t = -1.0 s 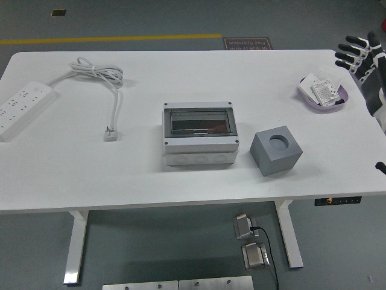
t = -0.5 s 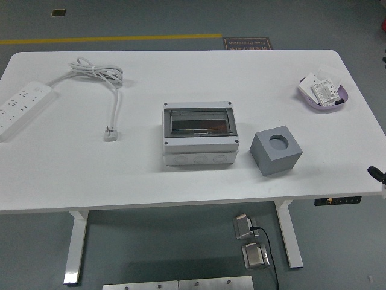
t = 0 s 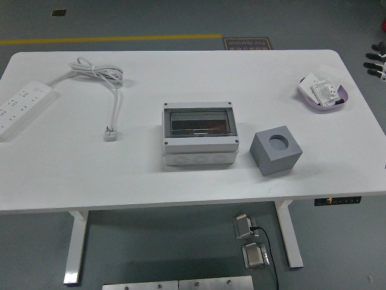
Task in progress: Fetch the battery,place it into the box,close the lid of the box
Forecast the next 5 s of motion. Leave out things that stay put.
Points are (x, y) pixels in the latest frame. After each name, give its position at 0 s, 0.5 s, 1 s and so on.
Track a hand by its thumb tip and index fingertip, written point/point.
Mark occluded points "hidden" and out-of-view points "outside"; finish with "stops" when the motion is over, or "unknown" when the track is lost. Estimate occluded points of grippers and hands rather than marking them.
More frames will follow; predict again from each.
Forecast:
right five-fingered robot hand: (382, 44)/(373, 47) outside outside (385, 22)/(379, 25) (379, 43)/(362, 45) (359, 54)/(341, 56) (349, 50)/(331, 53) (349, 53)/(331, 56) (358, 56)/(340, 59) (369, 54)/(351, 57) (372, 57)/(353, 60)

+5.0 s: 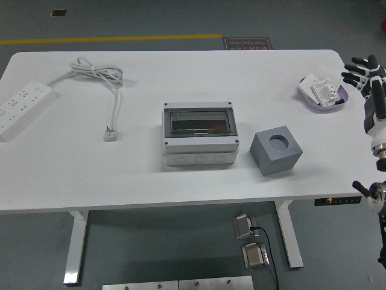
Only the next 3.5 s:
right five-fingered robot hand: (372, 57)/(353, 60) (374, 59)/(355, 61) (377, 57)/(361, 60) (385, 47)/(379, 49) (385, 44)/(383, 46) stops

